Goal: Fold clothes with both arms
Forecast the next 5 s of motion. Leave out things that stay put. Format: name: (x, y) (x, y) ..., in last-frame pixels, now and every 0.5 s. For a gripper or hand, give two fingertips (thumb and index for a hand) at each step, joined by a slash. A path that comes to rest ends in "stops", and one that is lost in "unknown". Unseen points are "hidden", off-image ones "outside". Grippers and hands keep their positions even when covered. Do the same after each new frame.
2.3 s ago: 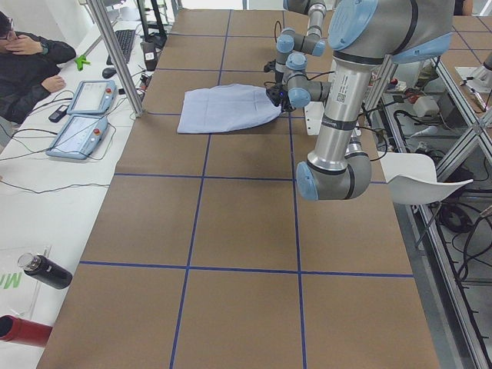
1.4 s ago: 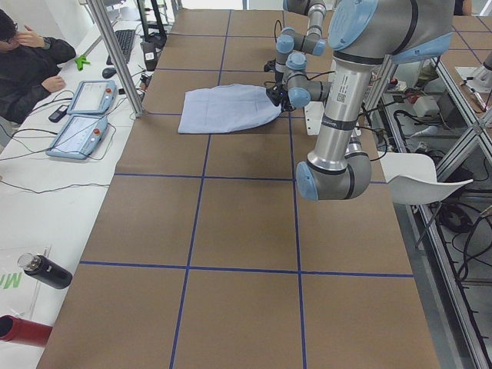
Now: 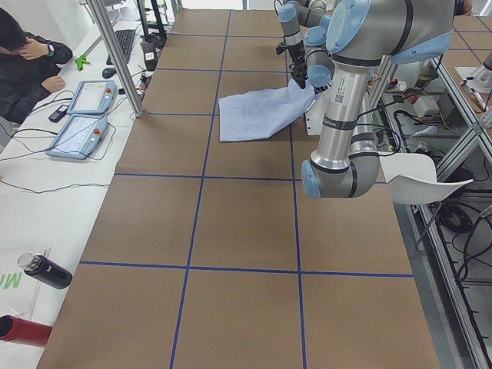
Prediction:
human hand (wearing a watch) on the left: (27, 38)/(18, 45) (27, 38)/(18, 46) (28, 38)/(17, 47) (28, 38)/(17, 48) (29, 38)/(18, 48) (29, 37)/(19, 47) (30, 36)/(20, 46) (29, 38)/(20, 48) (30, 42)/(21, 51) (31, 47)/(24, 53) (32, 49)/(26, 55)
robot's left gripper: (316, 94)/(316, 93) (324, 88)/(324, 88) (308, 85)/(308, 85) (288, 86)/(288, 85) (277, 95)/(277, 95) (271, 105)/(270, 105) (256, 116)/(256, 115) (245, 121)/(245, 121) (246, 127)/(238, 120) (242, 130)/(229, 119) (229, 134)/(221, 120)
robot's right gripper: (304, 80)/(305, 80) (308, 70)/(308, 70) (298, 66)/(299, 66) (276, 65)/(277, 65) (257, 72)/(257, 72) (246, 84)/(246, 84) (241, 91)/(241, 91) (239, 95)/(239, 95) (232, 99)/(238, 94) (223, 93)/(234, 87) (214, 72)/(221, 64)

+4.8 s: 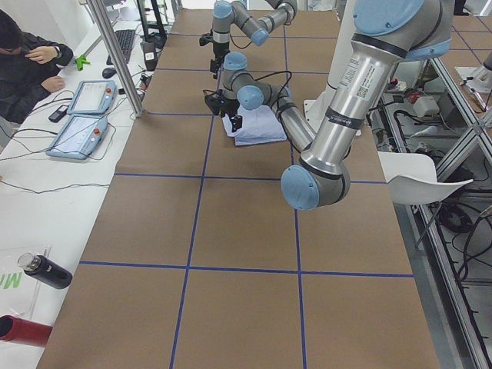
human hand (wearing a watch) on the left: (32, 50)/(25, 55) (34, 47)/(29, 55) (35, 47)/(31, 58) (34, 45)/(31, 55) (34, 37)/(30, 43) (32, 29)/(28, 31) (26, 26)/(22, 24) (22, 26)/(17, 22) (21, 31)/(14, 25) (20, 35)/(12, 28) (20, 35)/(12, 28)
robot's left gripper: (234, 132)/(223, 118) (214, 147)/(211, 130) (193, 174)/(199, 156) (181, 216)/(195, 196) (178, 241)/(194, 218) (185, 262)/(199, 237) (203, 272)/(212, 245) stops
robot's right gripper: (217, 80)/(225, 73) (210, 52)/(214, 44) (214, 31)/(214, 22) (227, 19)/(225, 11) (236, 8)/(235, 1) (239, 3)/outside (240, 3)/outside (241, 6)/outside (244, 12)/(244, 5) stops

